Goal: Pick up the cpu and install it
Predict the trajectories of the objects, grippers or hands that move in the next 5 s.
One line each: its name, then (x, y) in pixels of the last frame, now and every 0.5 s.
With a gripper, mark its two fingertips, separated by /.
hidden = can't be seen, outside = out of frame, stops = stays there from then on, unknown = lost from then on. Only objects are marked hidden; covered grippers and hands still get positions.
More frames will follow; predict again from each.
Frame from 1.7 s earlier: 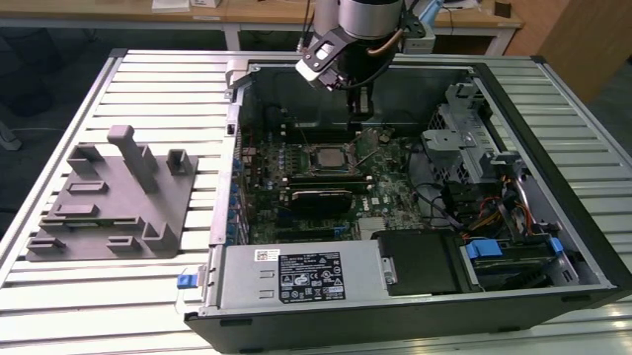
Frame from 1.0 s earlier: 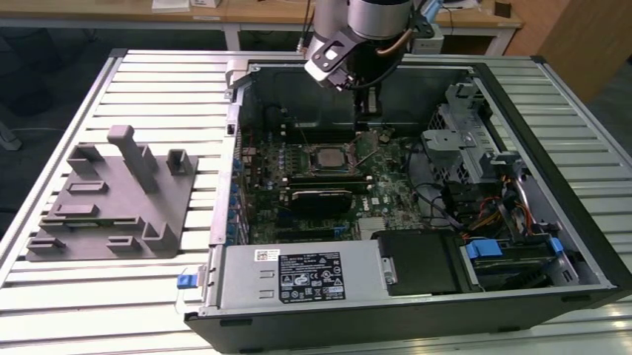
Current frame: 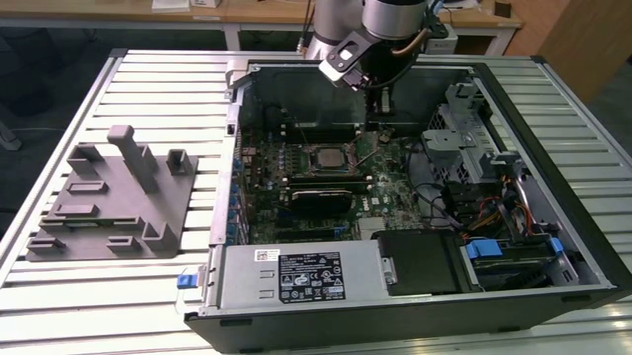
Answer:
gripper: (370, 129)/(370, 129) (378, 129)/(378, 129) (383, 130)/(383, 130) (383, 130)/(383, 130) (384, 132)/(384, 132) (386, 134)/(386, 134) (385, 136)/(385, 136) (385, 137)/(385, 136) (385, 138)/(385, 138) stops

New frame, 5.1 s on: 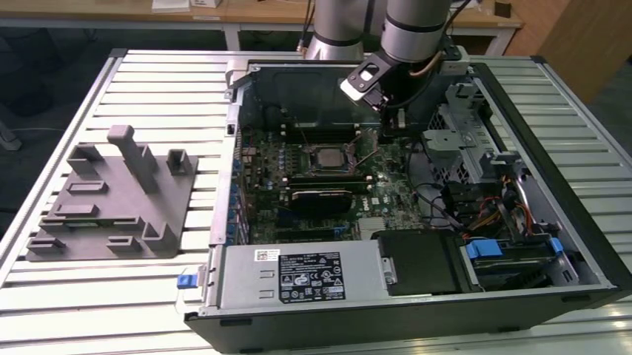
metal CPU socket load plate: (362, 148) (361, 147) (359, 147) (357, 146) (354, 146) (346, 146) (341, 148) (336, 150) (335, 152) stops
gripper: (384, 142)/(384, 142) (384, 142)/(384, 142) (382, 142)/(382, 142) (376, 142)/(376, 142) (367, 142)/(367, 142) (357, 142)/(357, 142) (347, 143)/(347, 142) (341, 143)/(341, 142) (338, 144)/(338, 143) stops

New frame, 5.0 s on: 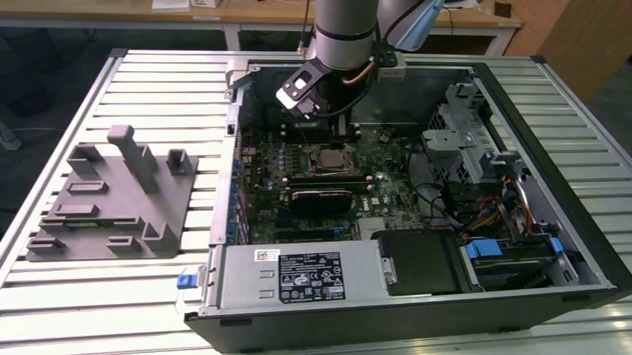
gripper: (335, 147)/(335, 147) (335, 149)/(334, 149) (333, 150)/(333, 150) (328, 151)/(328, 151) stops

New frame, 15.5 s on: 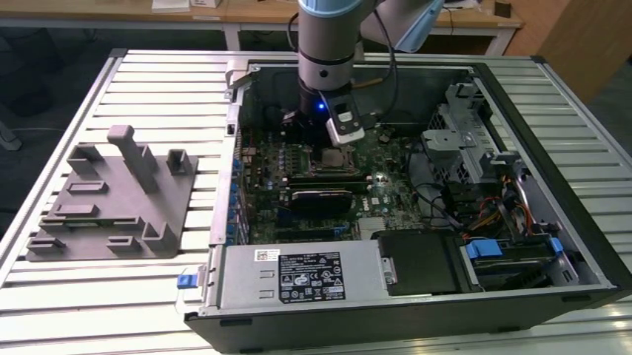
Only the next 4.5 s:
gripper: (318, 157)/(318, 157) (320, 157)/(319, 157) (320, 157)/(319, 157) (320, 155)/(320, 155) (320, 152)/(320, 152) (321, 147)/(320, 147) (321, 143)/(321, 143) (321, 143)/(321, 143) (327, 143)/(327, 143) (334, 143)/(334, 143)

